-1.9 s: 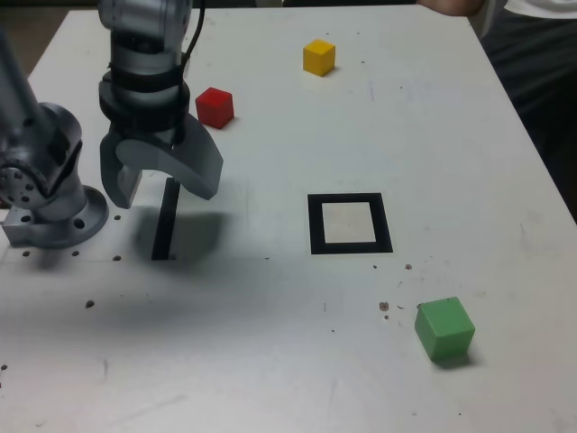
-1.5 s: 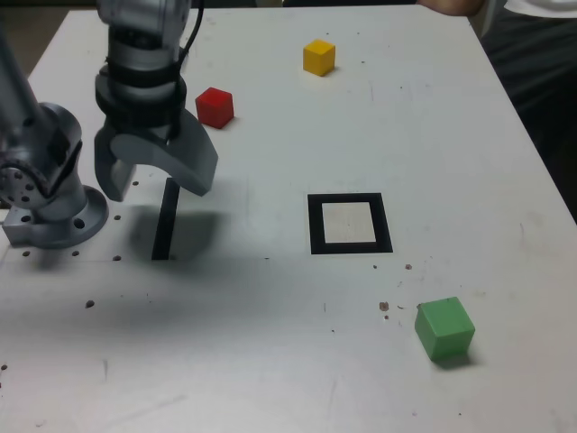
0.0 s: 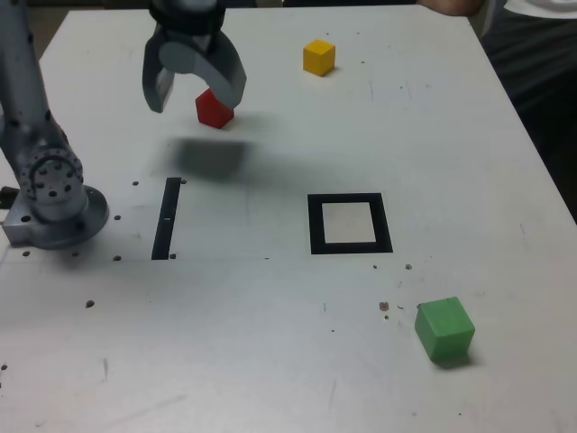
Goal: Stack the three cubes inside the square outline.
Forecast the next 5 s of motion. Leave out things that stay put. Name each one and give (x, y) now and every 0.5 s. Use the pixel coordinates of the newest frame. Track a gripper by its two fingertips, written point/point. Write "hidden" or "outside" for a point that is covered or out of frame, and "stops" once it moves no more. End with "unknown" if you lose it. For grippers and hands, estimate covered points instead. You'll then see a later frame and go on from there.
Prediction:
red cube: (215, 108) (215, 108) (215, 108) (213, 109) (212, 110) (218, 113) (243, 117) (273, 141) (303, 166) (331, 192) (343, 208)
gripper: (234, 126)/(166, 107) (252, 121)/(192, 97) (252, 129)/(195, 107) (231, 134)/(198, 122) (221, 128)/(199, 121) (231, 130)/(208, 123) (260, 136)/(236, 129) (289, 160)/(262, 152) (321, 181)/(290, 176) (347, 213)/(317, 209) (350, 224)/(321, 221)

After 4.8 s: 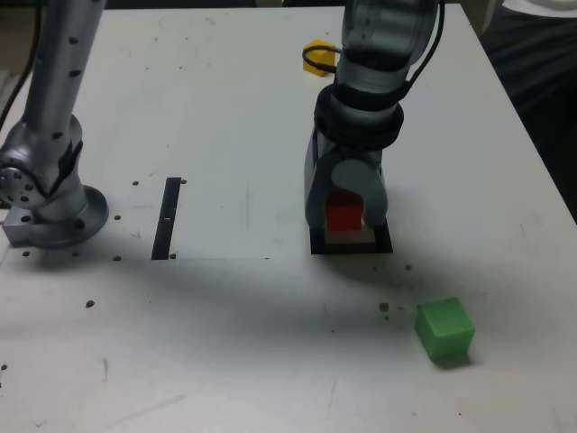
gripper: (353, 224)/(324, 220) (363, 227)/(320, 221) (386, 225)/(313, 217) (366, 156)/(294, 155) (350, 104)/(284, 105) (355, 59)/(296, 70) (336, 40)/(289, 59) (341, 40)/(302, 61) (338, 53)/(303, 71) (331, 62)/(308, 74) (321, 65)/(308, 73)

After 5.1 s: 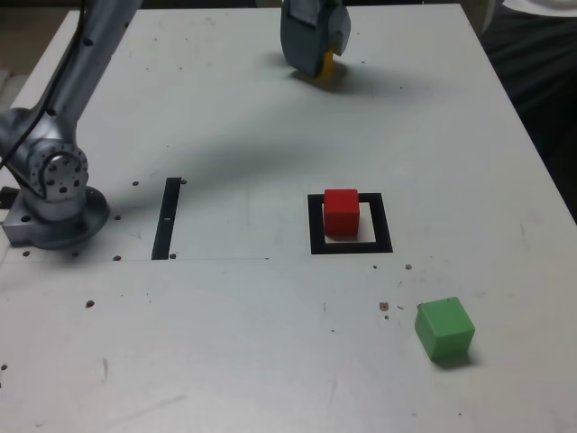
yellow cube: (317, 59) (314, 58) (310, 60) (308, 75) (306, 107) (311, 136) (324, 168) (335, 184) (341, 189) stops
gripper: (321, 65)/(308, 73) (318, 66)/(305, 73) (318, 67)/(300, 73) (315, 75)/(292, 80) (316, 113)/(288, 116) (331, 146)/(301, 147) (344, 181)/(312, 180) (356, 199)/(325, 197) (396, 202)/(325, 199) (399, 187)/(321, 188) (385, 151)/(303, 157)

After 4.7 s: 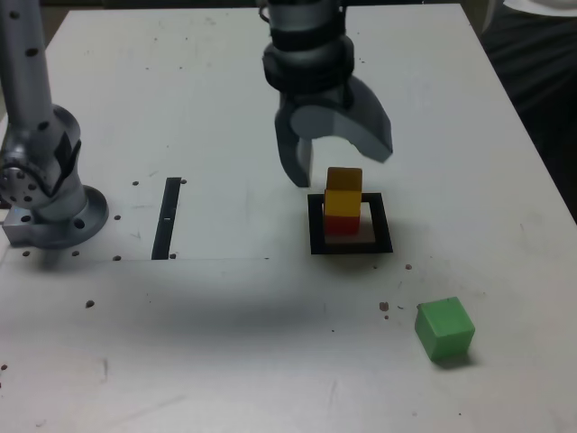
gripper: (390, 174)/(311, 177) (398, 140)/(313, 146) (448, 173)/(355, 165) (486, 236)/(391, 205) (468, 289)/(399, 222) (449, 338)/(403, 255) (455, 391)/(415, 304) (435, 347)/(417, 312) (434, 344)/(419, 313) (428, 333)/(411, 303) (394, 225)/(372, 200)

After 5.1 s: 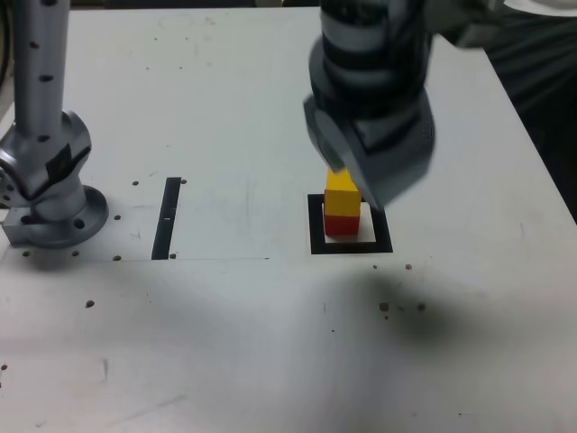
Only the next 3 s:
green cube: hidden (346, 129) (339, 143) (340, 158) (346, 164) stops
gripper: (384, 197)/(361, 175) (362, 151)/(332, 141) (356, 158)/(326, 153) (353, 177)/(322, 171) (410, 193)/(325, 177) (408, 177)/(322, 166) (341, 133)/(258, 133)

